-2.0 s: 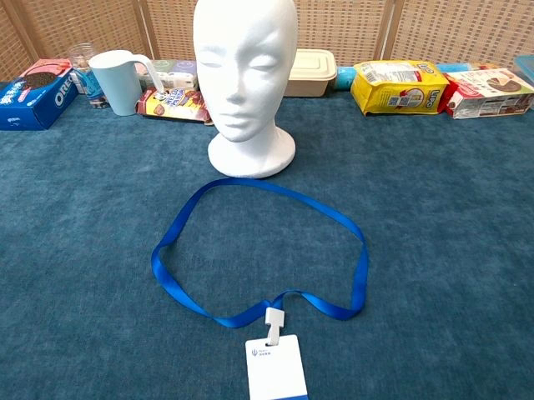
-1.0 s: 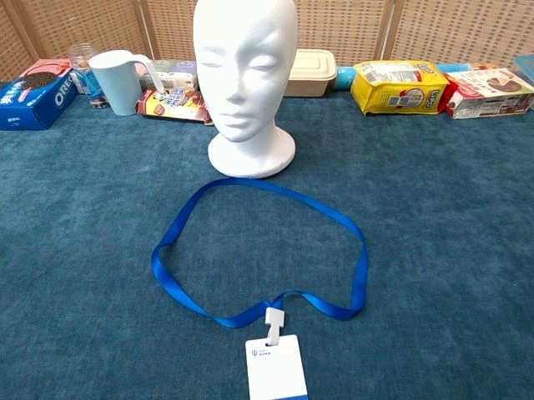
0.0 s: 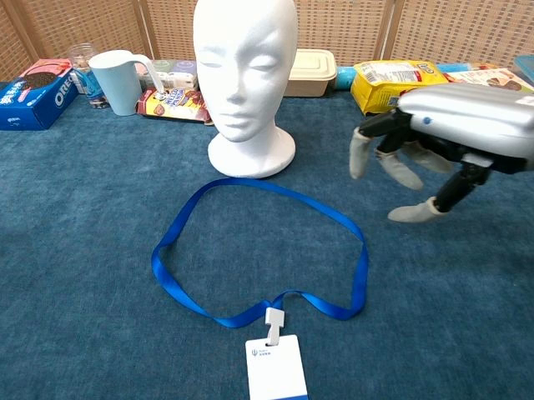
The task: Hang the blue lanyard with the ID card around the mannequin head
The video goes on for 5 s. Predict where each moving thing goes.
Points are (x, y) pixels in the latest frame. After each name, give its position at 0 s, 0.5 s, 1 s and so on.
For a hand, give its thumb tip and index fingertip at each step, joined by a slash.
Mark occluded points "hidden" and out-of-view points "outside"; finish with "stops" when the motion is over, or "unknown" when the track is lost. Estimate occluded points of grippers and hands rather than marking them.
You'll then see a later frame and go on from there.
right robot hand: (390, 216)/(356, 176) (354, 221)/(322, 191) (356, 230)/(329, 210) (368, 240)/(340, 225) (376, 237)/(348, 222) (380, 235)/(354, 223) (382, 239)/(356, 227) (378, 241)/(354, 230) (369, 239)/(353, 231) (360, 237)/(348, 231) (353, 235)/(347, 231)

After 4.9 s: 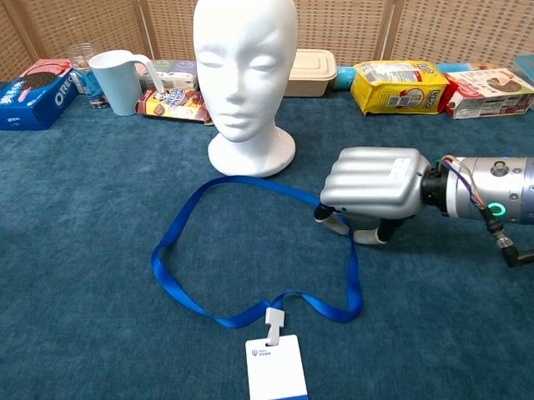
left robot hand: outside outside outside (26, 186)/(57, 163) (78, 217)/(122, 194) (111, 237)/(151, 213) (135, 244)/(173, 222) (148, 246)/(183, 228) (156, 246)/(185, 232) (154, 245)/(182, 232) (154, 246)/(181, 232)
right robot hand: (354, 237)/(347, 233) (349, 230)/(345, 226) (351, 229)/(347, 224) (354, 228)/(350, 223) stops

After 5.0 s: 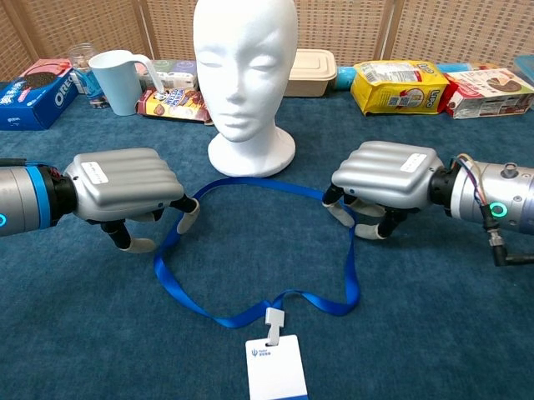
blue lanyard with ID card: (261, 284) (263, 283) (268, 283) (268, 283) (270, 283) (270, 283) (270, 283) (269, 283) (265, 275) (249, 242) (248, 158)
left robot hand: (154, 246)/(181, 232) (164, 242)/(185, 231) (179, 239)/(198, 229) (174, 245)/(192, 233) (181, 239)/(199, 227) (180, 238)/(194, 230) (177, 237)/(180, 231) (175, 230)/(177, 225) (161, 204)/(163, 198) (121, 133)/(121, 123) (97, 50)/(93, 37)
right robot hand: (355, 230)/(352, 225) (357, 227)/(354, 223) (356, 229)/(353, 223) (358, 229)/(355, 223) (360, 229)/(357, 224) (360, 229)/(357, 224) (361, 228)/(359, 223) (361, 225)/(358, 220) (359, 206)/(354, 200) (366, 141)/(359, 132) (392, 45)/(383, 35)

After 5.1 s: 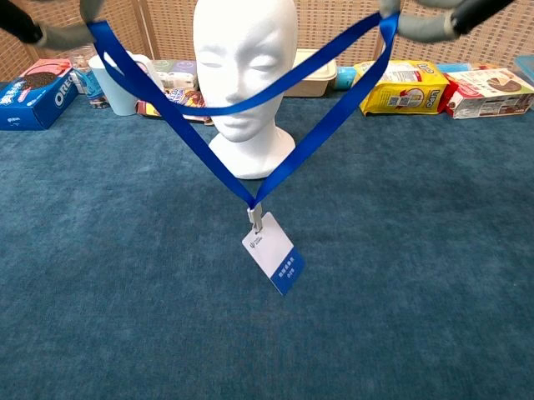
blue lanyard with ID card: (249, 138) (244, 65) (225, 43) (218, 28) (216, 19) (216, 16) (223, 15) (230, 17) (233, 27) (233, 39) (234, 49)
robot's left hand: (59, 8) outside outside outside outside outside outside outside outside outside outside
robot's right hand: (440, 2) outside outside outside outside outside outside outside outside outside outside

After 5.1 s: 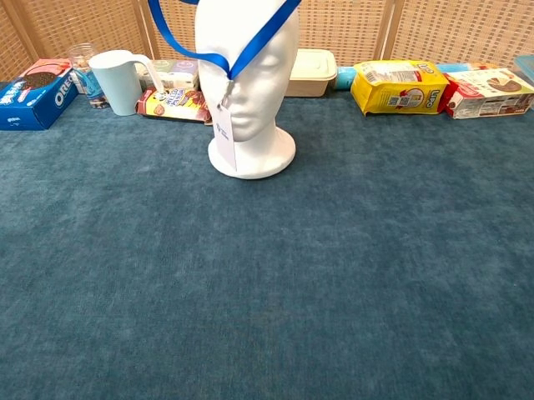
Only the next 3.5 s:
blue lanyard with ID card: (234, 51) (260, 70) (260, 82) (269, 110) (276, 160) (277, 172) stops

